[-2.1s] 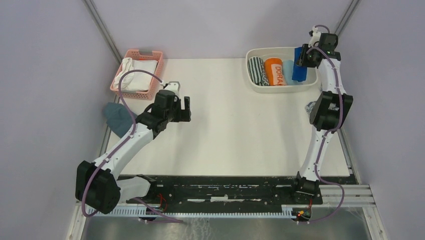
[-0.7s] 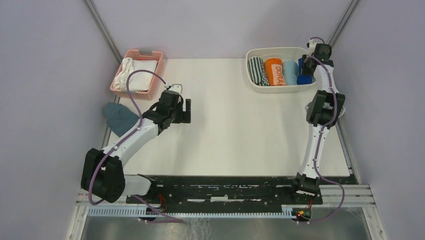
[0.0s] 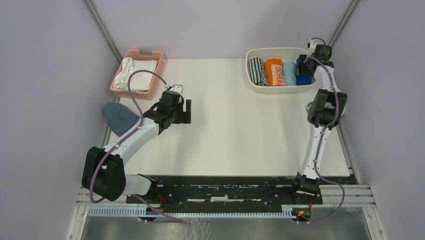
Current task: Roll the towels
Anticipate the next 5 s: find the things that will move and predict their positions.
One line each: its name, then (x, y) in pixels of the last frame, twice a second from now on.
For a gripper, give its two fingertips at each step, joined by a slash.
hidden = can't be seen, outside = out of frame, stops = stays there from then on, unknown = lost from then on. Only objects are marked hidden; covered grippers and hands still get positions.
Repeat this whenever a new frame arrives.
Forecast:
robot's left gripper: (172, 116)/(189, 117) (172, 115)/(188, 116) (172, 115)/(188, 115) (172, 115)/(188, 115) (172, 115)/(188, 115) (172, 115)/(188, 115) (170, 110)/(187, 111) (160, 104)/(179, 103) (148, 105)/(168, 102) (150, 108)/(169, 105) (154, 107)/(173, 106)
robot's right gripper: (296, 72)/(306, 73) (301, 58)/(313, 59) (298, 66)/(310, 66) (298, 70)/(305, 70) (302, 77)/(304, 77) (299, 80)/(308, 81) (302, 69)/(317, 70) (297, 82)/(314, 87) (298, 90)/(315, 97) (305, 106)/(320, 116) (307, 113)/(313, 117)

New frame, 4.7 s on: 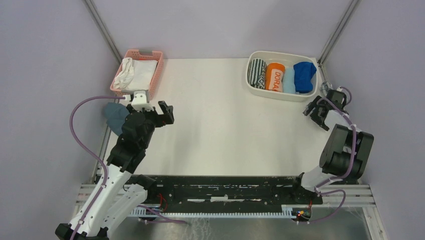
blue and white patterned towel: (323, 107) (320, 106) (269, 119) (241, 131) (239, 133) (239, 133) (238, 133) (234, 132) (226, 126) stops
robot's left gripper: (152, 108)/(171, 106) (159, 108)/(178, 107) (172, 111)/(189, 113) (183, 119)/(198, 121) (187, 128)/(197, 125) (185, 131)/(193, 129) (191, 132)/(192, 132) (184, 122)/(184, 122) (174, 123)/(174, 123) stops
robot's right gripper: (306, 114)/(319, 124) (301, 114)/(301, 114) (228, 114)/(228, 115) (226, 110)/(234, 110) (251, 132)/(260, 133) (251, 133)/(260, 134) (252, 133)/(261, 134) (256, 141)/(265, 142) (253, 127)/(262, 128) (268, 136)/(274, 137) (270, 138)/(274, 139)

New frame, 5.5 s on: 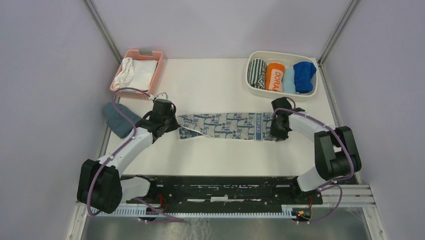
blue and white patterned towel: (227, 126) (227, 119) (227, 115) (229, 121) (231, 126) (231, 126) (232, 131) stops
robot's left gripper: (177, 124)/(177, 124) (173, 107)/(173, 107) (157, 111)/(157, 111) (176, 114)/(176, 114) (182, 107)/(182, 107) (178, 116)/(178, 116) (179, 139)/(179, 139) (180, 142)/(180, 142) (174, 135)/(181, 131) (185, 122)/(186, 121) (181, 122)/(184, 120)
robot's right gripper: (271, 139)/(276, 140) (279, 120)/(279, 120) (292, 124)/(292, 124) (284, 118)/(284, 118) (279, 109)/(279, 109) (282, 117)/(282, 117) (284, 135)/(284, 135) (283, 140)/(283, 140) (281, 126)/(287, 129) (274, 123)/(275, 123) (273, 118)/(277, 121)

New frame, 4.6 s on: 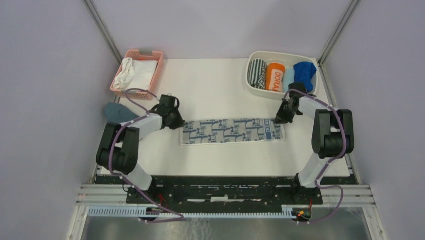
blue and white patterned towel: (233, 131) (230, 130) (230, 129) (231, 129) (233, 129) (233, 129) (225, 129) (222, 131) (221, 132) stops
robot's left gripper: (183, 124)/(184, 124) (179, 121)/(186, 118) (169, 119)/(182, 115) (170, 124)/(183, 120) (176, 127)/(188, 123) (186, 132)/(193, 129) (194, 135)/(197, 134) (196, 136)/(198, 136) (192, 135)/(195, 134) stops
robot's right gripper: (275, 122)/(276, 122) (274, 115)/(280, 118) (275, 125)/(283, 128) (276, 131)/(277, 131) (294, 124)/(294, 124) (244, 118)/(244, 118) (215, 123)/(215, 123) (208, 126)/(208, 126) (206, 131)/(206, 131) (205, 128)/(205, 128) (197, 132)/(201, 132)

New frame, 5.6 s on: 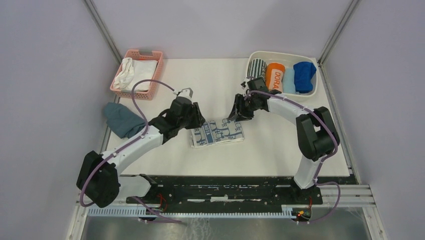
blue and white patterned towel: (217, 133) (216, 132) (213, 128) (209, 127) (208, 126) (209, 123) (211, 121) (212, 121) (213, 122) stops
robot's left gripper: (198, 121)/(204, 120) (193, 135)/(195, 134) (191, 125)/(196, 124) (193, 107)/(203, 105) (208, 129)/(216, 131) (204, 134)/(212, 136) (214, 138)/(223, 146) (215, 140)/(219, 145) (224, 144)/(224, 144) (226, 142)/(226, 142) (226, 141)/(227, 141)
robot's right gripper: (228, 118)/(234, 120) (233, 125)/(236, 126) (232, 124)/(235, 125) (228, 133)/(231, 134) (227, 130)/(229, 130) (227, 132)/(228, 132) (230, 126)/(235, 127) (235, 130)/(241, 131) (237, 130)/(243, 131) (234, 128)/(241, 131) (233, 130)/(234, 131)

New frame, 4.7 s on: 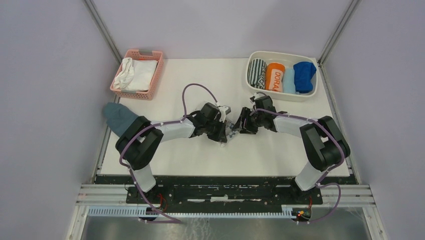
blue and white patterned towel: (218, 125) (216, 122) (215, 121) (216, 121) (213, 116) (214, 119) (214, 119) (215, 119) (215, 118) (218, 116) (221, 120)
robot's left gripper: (227, 141)/(227, 141) (223, 139)/(229, 142) (224, 138)/(232, 146) (228, 143)/(228, 143) (225, 135)/(225, 135) (225, 136)/(225, 136) (226, 136)/(226, 136) (226, 135)/(226, 135) (226, 134)/(226, 134) (218, 130)/(223, 129) (227, 131)/(237, 138)
robot's right gripper: (232, 129)/(239, 132) (235, 130)/(235, 130) (236, 132)/(236, 132) (236, 132)/(236, 132) (232, 119)/(239, 122) (234, 123)/(238, 125) (233, 124)/(237, 127) (229, 121)/(234, 124) (229, 118)/(232, 121) (235, 122)/(235, 122) (242, 126)/(242, 126)

